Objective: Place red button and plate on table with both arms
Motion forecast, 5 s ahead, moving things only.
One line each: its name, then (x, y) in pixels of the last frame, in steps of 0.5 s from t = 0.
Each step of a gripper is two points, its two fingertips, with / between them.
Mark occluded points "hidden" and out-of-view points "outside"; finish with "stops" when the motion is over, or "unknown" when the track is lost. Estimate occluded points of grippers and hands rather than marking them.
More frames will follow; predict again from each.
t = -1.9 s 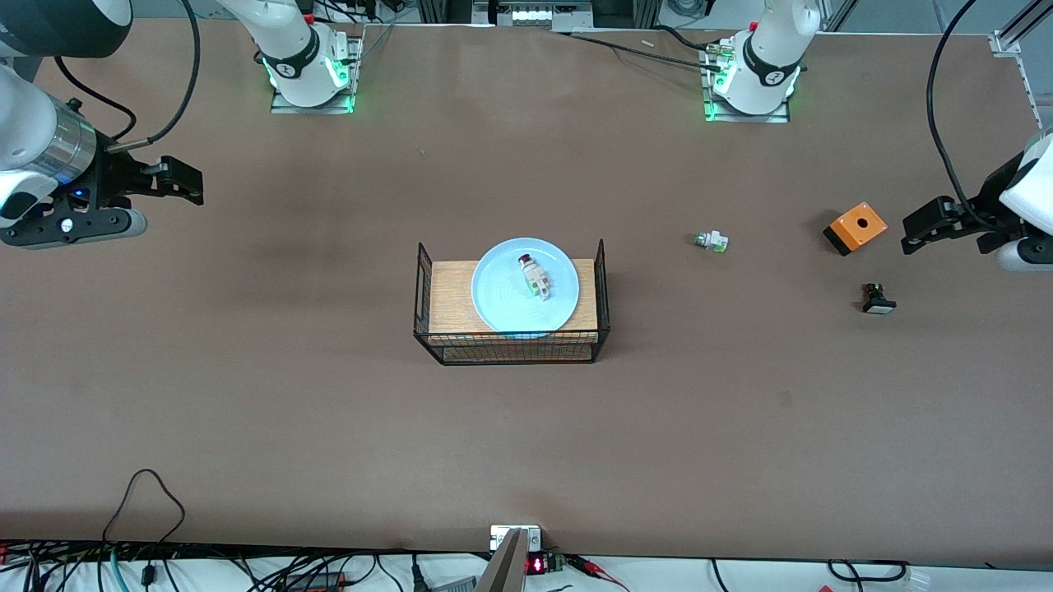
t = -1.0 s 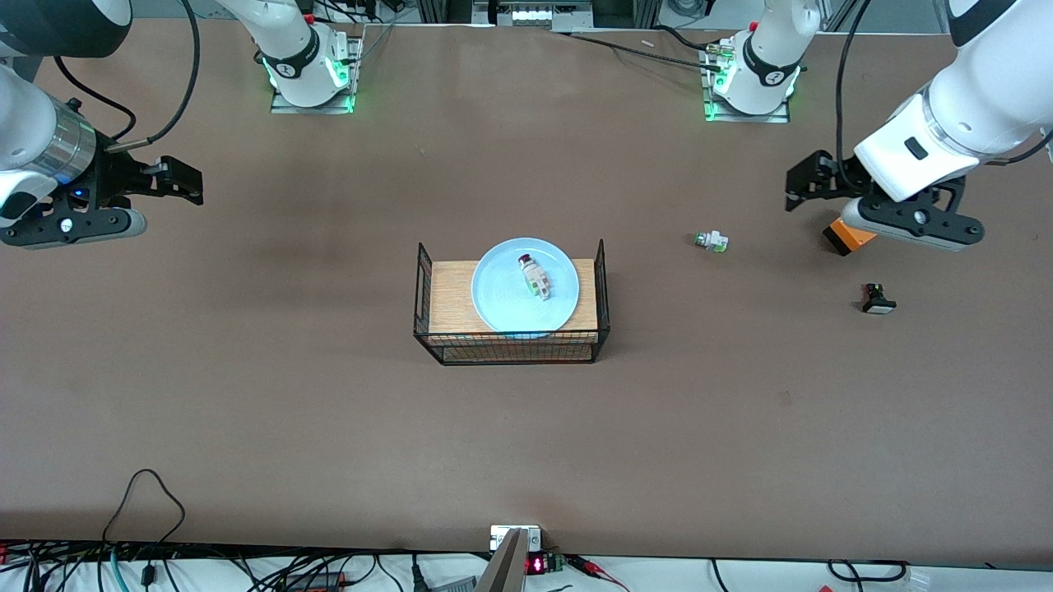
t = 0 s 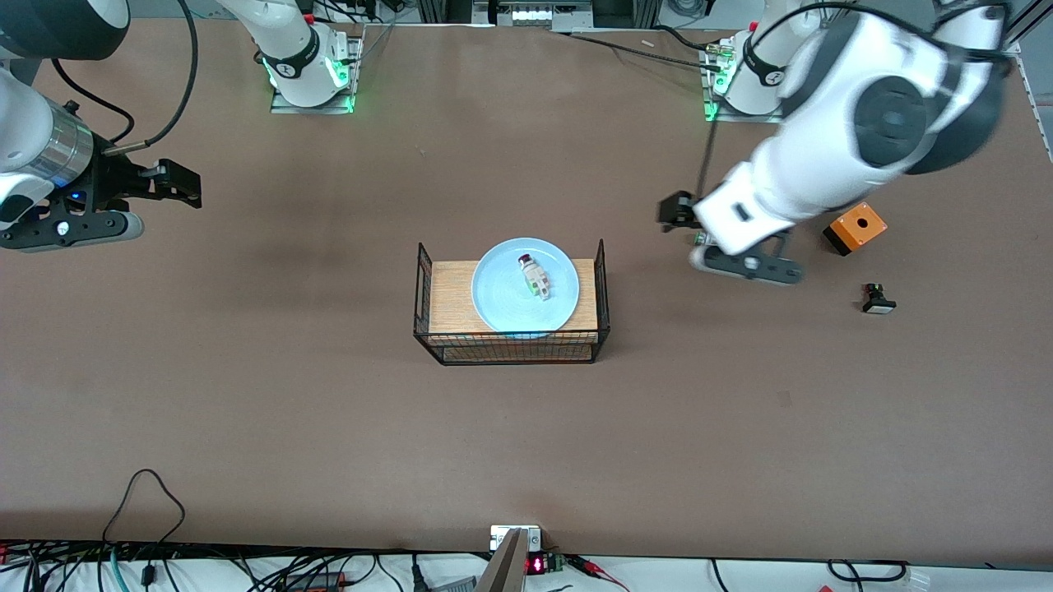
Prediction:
red button with white body: (533, 275) (533, 275) (533, 275) hidden hidden hidden hidden hidden hidden hidden (826, 317)
robot's left gripper: (666, 227)/(722, 238) (602, 245)/(657, 247) (533, 244)/(587, 243) (524, 277)/(575, 275) (520, 284)/(570, 282) (519, 286)/(564, 284) (519, 278)/(537, 277) (554, 299)/(573, 297) (581, 269)/(602, 267) (713, 301)/(735, 302) (816, 316)/(839, 317)
robot's right gripper: (129, 210)/(195, 202) (130, 211)/(196, 203) (130, 211)/(196, 203) (140, 211)/(206, 201) (139, 212)/(205, 202) (143, 219)/(208, 210) (184, 211)/(248, 206) (217, 201)/(279, 200) (271, 209)/(326, 220) (334, 228)/(389, 237) (383, 252)/(438, 257)

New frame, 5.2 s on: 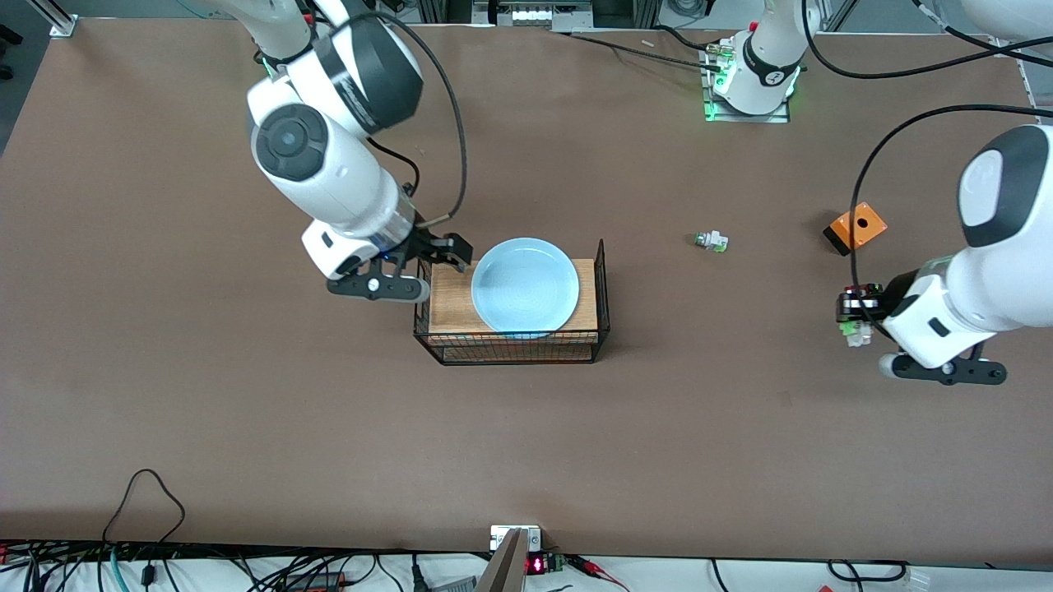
red button with white body: (856, 317) (845, 311) (834, 305) (822, 299) (804, 294) (786, 287) stops
light blue plate: (525, 288) (525, 288) (525, 288) (525, 288) (525, 288) (525, 288) (525, 287) (524, 285) (520, 274) (526, 253) (515, 229)
robot's left gripper: (839, 316)/(861, 317) (878, 307)/(900, 308) (850, 304)/(870, 305) (813, 291)/(830, 292) (795, 295)/(810, 296) (777, 287)/(791, 288) (769, 283)/(797, 287) (794, 293)/(841, 299) (845, 308)/(901, 313) (873, 289)/(935, 295) (873, 276)/(937, 280)
robot's right gripper: (405, 263)/(458, 267) (442, 273)/(493, 274) (463, 275)/(513, 278) (460, 285)/(509, 288) (453, 297)/(502, 297) (456, 297)/(504, 297) (465, 295)/(495, 295) (471, 284)/(475, 284) (468, 268)/(471, 269) (475, 244)/(476, 244) (466, 219)/(468, 219)

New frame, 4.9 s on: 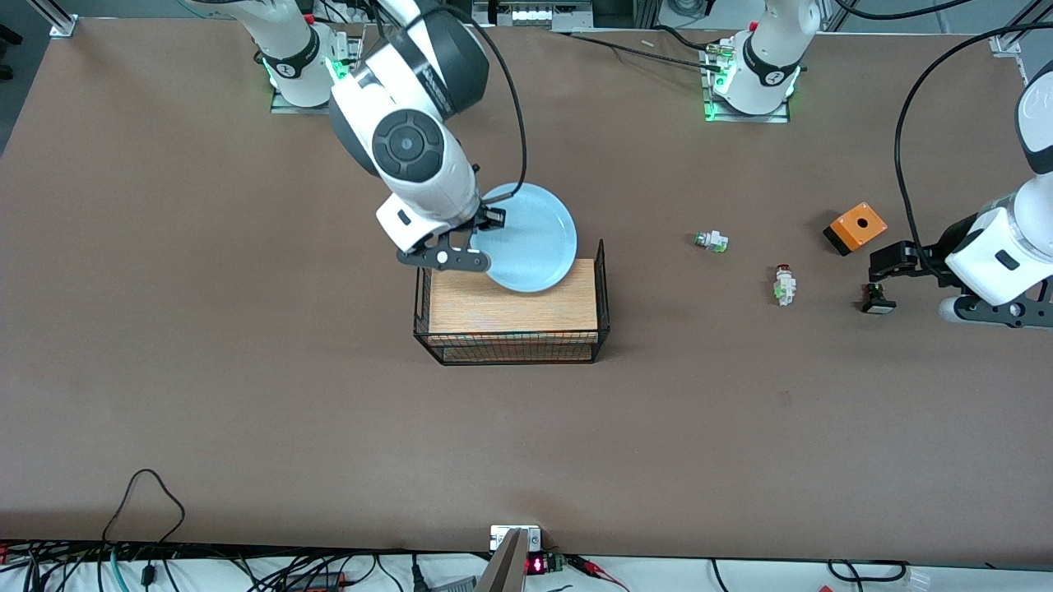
light blue plate: (522, 237) (484, 196) (365, 210) (289, 244) (276, 285) (268, 324) (279, 336) stops
robot's left gripper: (873, 276)/(936, 281) (893, 274)/(961, 278) (886, 274)/(953, 276) (881, 267)/(951, 266) (887, 265)/(951, 265) (893, 263)/(957, 266) stops
robot's right gripper: (470, 227)/(472, 227) (429, 186)/(430, 186) (303, 216)/(304, 216) (227, 258)/(229, 258) (229, 309)/(230, 308) (226, 343)/(227, 343) (242, 356)/(243, 355) (243, 363)/(252, 356) (231, 392)/(259, 364) (224, 367)/(265, 345) (183, 326)/(237, 307)

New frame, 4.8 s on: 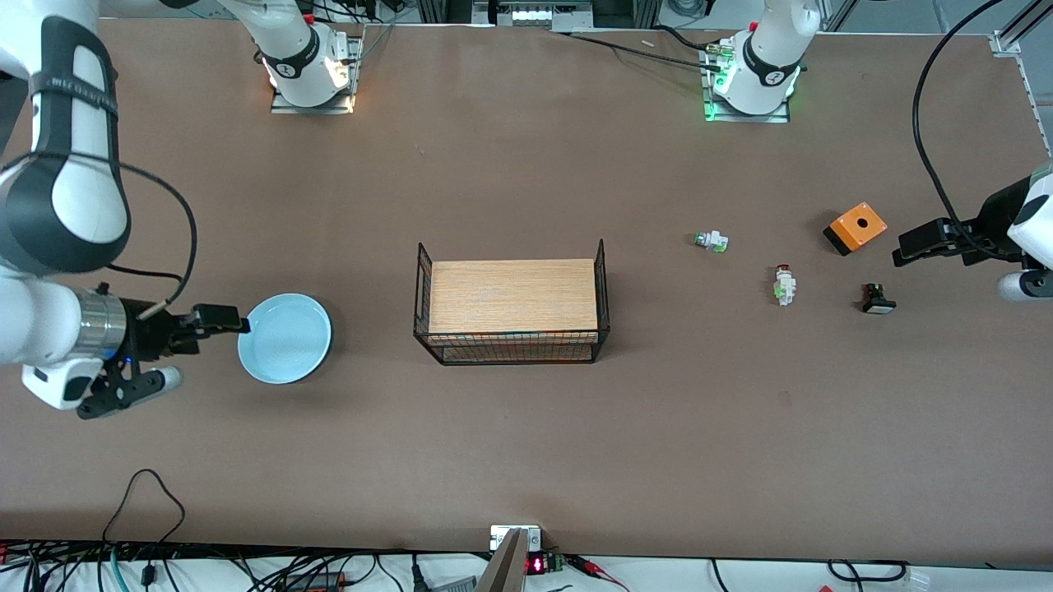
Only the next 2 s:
robot's right gripper: (199, 346)/(246, 326) (170, 307)/(228, 286) (173, 253)/(241, 231) (123, 229)/(192, 213) (131, 241)/(193, 229)

